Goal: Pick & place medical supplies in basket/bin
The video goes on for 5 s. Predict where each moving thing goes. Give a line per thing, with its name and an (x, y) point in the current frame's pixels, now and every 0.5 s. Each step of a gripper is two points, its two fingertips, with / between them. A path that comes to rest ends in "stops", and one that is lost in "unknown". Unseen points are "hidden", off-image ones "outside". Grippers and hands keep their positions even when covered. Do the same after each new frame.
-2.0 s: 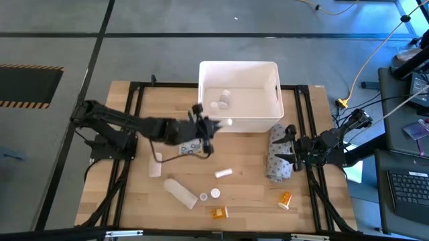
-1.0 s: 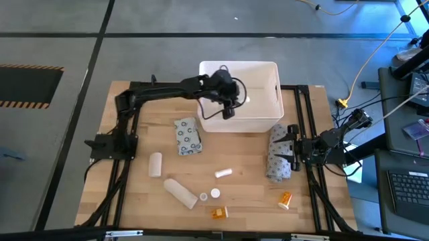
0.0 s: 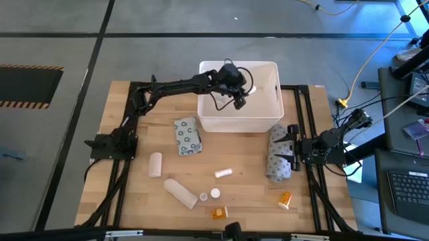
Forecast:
robot's left gripper: (247, 93)/(248, 95) (246, 100)/(246, 102) (245, 101)/(247, 106) (251, 95)/(253, 100) (251, 92)/(251, 99) (225, 101)/(226, 107) (200, 112)/(202, 117) (199, 110)/(200, 115) (197, 105)/(199, 111) stops
robot's right gripper: (274, 155)/(273, 142) (274, 155)/(273, 142) (274, 155)/(273, 142) (275, 154)/(274, 141) (279, 151)/(276, 141) (270, 175)/(267, 163) (285, 210)/(282, 198) (283, 215)/(279, 203) (281, 213)/(278, 201) (274, 207)/(271, 195) (272, 208)/(267, 191)

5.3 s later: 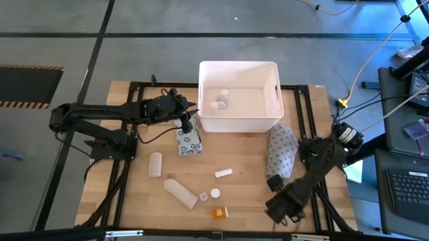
orange pill bottle with white cap: hidden hidden hidden hidden (285, 198) (285, 197) (286, 197) (286, 197) (276, 195) (254, 179) (245, 137)
robot's right gripper: (287, 207)/(277, 191) (291, 208)/(278, 195) (290, 208)/(278, 194) (285, 210)/(276, 195) (280, 210)/(275, 193) (286, 207)/(278, 191) (289, 204)/(278, 191) (287, 202)/(280, 194) (275, 199)/(271, 192) (248, 177)/(251, 170) (235, 137)/(240, 131)

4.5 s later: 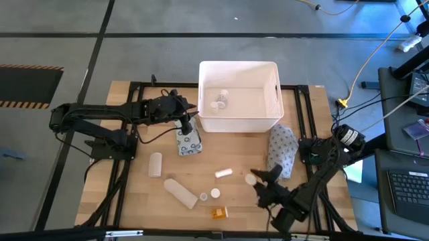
orange pill bottle with white cap: (254, 179) (245, 137) (238, 108) (234, 100) (229, 92) (225, 86) (224, 89) (221, 90) (214, 92) stops
robot's left gripper: (196, 107)/(198, 111) (195, 108)/(197, 113) (191, 111)/(193, 116) (190, 111)/(192, 116) (190, 111)/(192, 116) (190, 111)/(192, 116) (189, 111)/(191, 117) (189, 111)/(191, 117) (189, 112)/(190, 117) (186, 107)/(188, 112) (181, 96)/(184, 101)
robot's right gripper: (248, 177)/(251, 170) (235, 137)/(240, 131) (227, 107)/(230, 98) (216, 88)/(217, 78) (221, 82)/(224, 74) (219, 89)/(223, 82) (218, 90)/(222, 85) (217, 94)/(222, 87) (215, 91)/(222, 83) (214, 86)/(221, 76) (218, 75)/(227, 64)

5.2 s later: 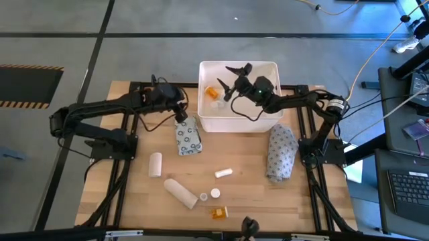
small white tube: (223, 173) (223, 173) (223, 173) (223, 173) (223, 173) (223, 173) (223, 171) (232, 139) (250, 91) (253, 84) hidden
robot's left gripper: (185, 99)/(188, 103) (189, 102)/(191, 107) (194, 120)/(195, 126) (191, 146)/(190, 153) (190, 153)/(189, 160) stops
robot's right gripper: (217, 78)/(226, 67) (217, 77)/(226, 65) (228, 112)/(231, 96) (238, 151)/(236, 136) (229, 172)/(226, 157) (226, 177)/(224, 165) (224, 174)/(223, 168) (228, 148)/(228, 144) (251, 88)/(254, 86) (251, 90)/(254, 89) (248, 101)/(250, 99)

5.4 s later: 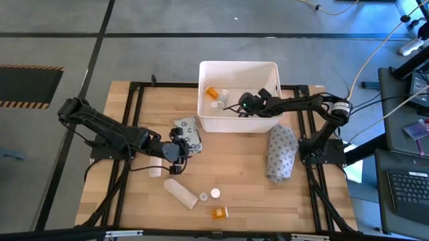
robot's left gripper: (192, 149)/(192, 156) (184, 145)/(186, 151) (171, 145)/(175, 150) (171, 147)/(174, 152) (167, 145)/(174, 153) (163, 148)/(173, 157) (149, 154)/(162, 158) (145, 162)/(158, 166) stops
robot's right gripper: (248, 105)/(251, 102) (246, 100)/(253, 93) (247, 95)/(256, 87) (240, 104)/(247, 94) (241, 136)/(243, 125) (244, 142)/(246, 129) stops

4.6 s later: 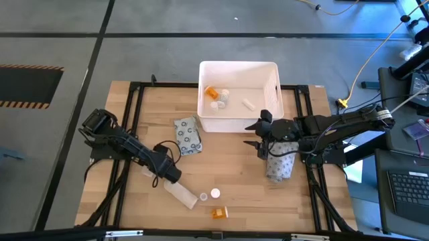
short white gauze roll: (152, 167) (153, 167) (154, 168) (168, 163) (201, 125) (220, 112) (238, 100) (245, 94) (245, 93) (244, 93) hidden
robot's left gripper: (147, 161)/(159, 166) (148, 161)/(160, 167) (151, 162)/(160, 167) (166, 160)/(169, 165) (201, 116)/(206, 122) (238, 102)/(239, 108) (252, 95)/(254, 100) (250, 94)/(252, 98) (248, 91)/(251, 96) stops
robot's right gripper: (244, 141)/(246, 129) (244, 141)/(246, 129) (244, 141)/(246, 129) (244, 142)/(246, 129) (248, 143)/(250, 131) (257, 147)/(260, 136) (257, 153)/(259, 142) stops

